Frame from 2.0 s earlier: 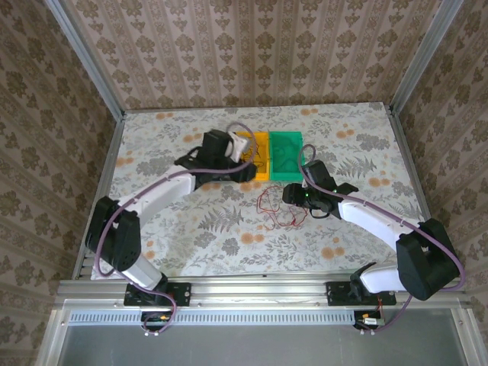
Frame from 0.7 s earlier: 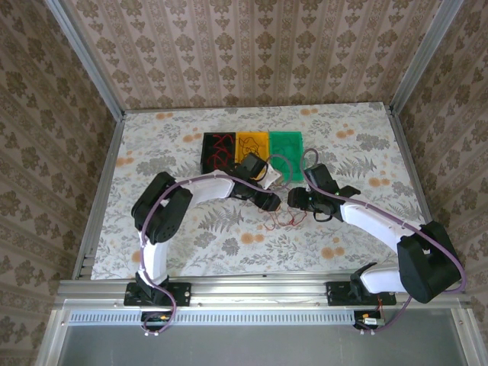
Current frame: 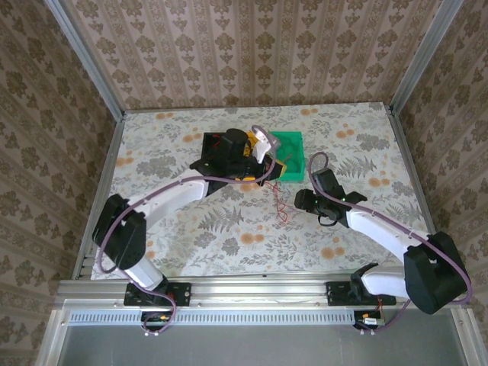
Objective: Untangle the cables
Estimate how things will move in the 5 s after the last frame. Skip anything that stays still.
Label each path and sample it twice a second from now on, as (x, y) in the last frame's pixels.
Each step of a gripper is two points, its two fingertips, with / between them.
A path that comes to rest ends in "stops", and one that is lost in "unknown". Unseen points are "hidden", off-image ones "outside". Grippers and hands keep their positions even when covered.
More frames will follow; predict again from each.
red cable: (279, 194) (268, 197) (266, 187) (262, 181) (204, 135) (175, 133) (195, 140) (215, 147) (220, 151) stops
robot's left gripper: (284, 168)/(284, 168) (277, 175)/(277, 175) (274, 164)/(274, 164) (267, 167)/(267, 167) (181, 119)/(181, 119) (158, 114)/(158, 114) (203, 120)/(203, 120) (206, 126)/(206, 126) (214, 141)/(215, 141) (218, 140)/(224, 139) (221, 133)/(235, 135)
robot's right gripper: (299, 199)/(312, 203) (301, 197)/(313, 201) (290, 199)/(302, 201) (291, 214)/(296, 214) (298, 213)/(298, 213) stops

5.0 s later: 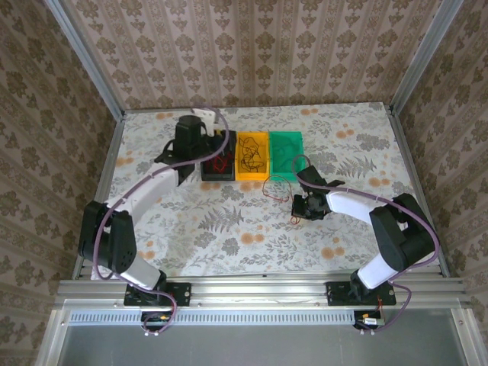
red cable: (281, 195) (283, 198) (284, 202) (282, 200) (278, 196) (272, 203) (271, 210) (270, 211) (246, 166) (224, 152) (221, 157)
robot's left gripper: (220, 132)/(234, 134) (257, 176)/(270, 185) (279, 192)/(282, 195) (278, 200)/(279, 202) (271, 202)/(275, 208) (259, 203)/(266, 211) (256, 199)/(265, 208) (258, 199)/(261, 202) (241, 170)/(242, 171) (205, 149)/(205, 149) (215, 144)/(215, 144)
robot's right gripper: (298, 213)/(298, 213) (301, 215)/(301, 215) (299, 215)/(299, 215) (288, 200)/(288, 200) (275, 191)/(275, 191) (269, 205)/(276, 206) (274, 203)/(285, 204) (283, 199)/(294, 200) stops

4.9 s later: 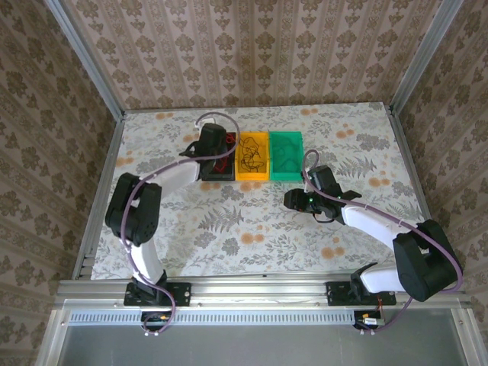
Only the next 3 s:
robot's left gripper: (213, 143)/(214, 143) (219, 156)/(219, 156) (216, 147)/(222, 147) (197, 141)/(218, 140) (130, 173)/(159, 164) (130, 187)/(156, 181) (141, 181)/(167, 178)
robot's right gripper: (286, 200)/(295, 202) (286, 200)/(295, 202) (286, 201)/(295, 203) (288, 198)/(298, 199) (330, 169)/(353, 176) (330, 173)/(357, 175) (330, 169)/(356, 171)

